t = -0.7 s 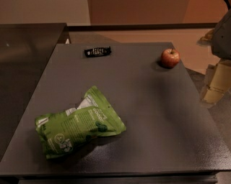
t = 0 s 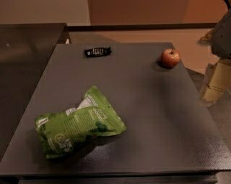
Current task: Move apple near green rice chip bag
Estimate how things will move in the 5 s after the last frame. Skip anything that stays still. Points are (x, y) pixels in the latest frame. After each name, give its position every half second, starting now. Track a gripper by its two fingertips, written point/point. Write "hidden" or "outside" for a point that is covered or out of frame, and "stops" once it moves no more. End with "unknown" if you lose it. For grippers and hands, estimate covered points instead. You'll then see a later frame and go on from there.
red apple: (170, 58) (170, 58) (170, 58) (170, 58) (170, 58) (170, 58) (170, 58) (170, 58) (171, 59) (166, 59) (155, 63)
robot gripper with beige fingers: (205, 103)/(199, 43) (196, 91)/(197, 40) (187, 82)/(197, 39) (180, 75)/(195, 40) (174, 71)/(192, 42) (169, 68)/(183, 47) (165, 66)/(175, 50) (163, 65)/(172, 52) (165, 64)/(170, 53) (161, 65)/(165, 54) (152, 70)/(154, 57)

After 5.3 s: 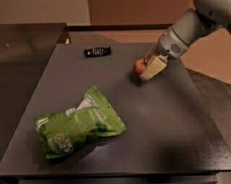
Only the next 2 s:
red apple: (144, 69) (130, 77) (120, 84) (118, 87) (118, 87)
robot gripper with beige fingers: (143, 78)/(143, 63) (130, 87)/(127, 69) (122, 94)/(116, 74) (120, 97)/(114, 77) (120, 98)/(113, 77)

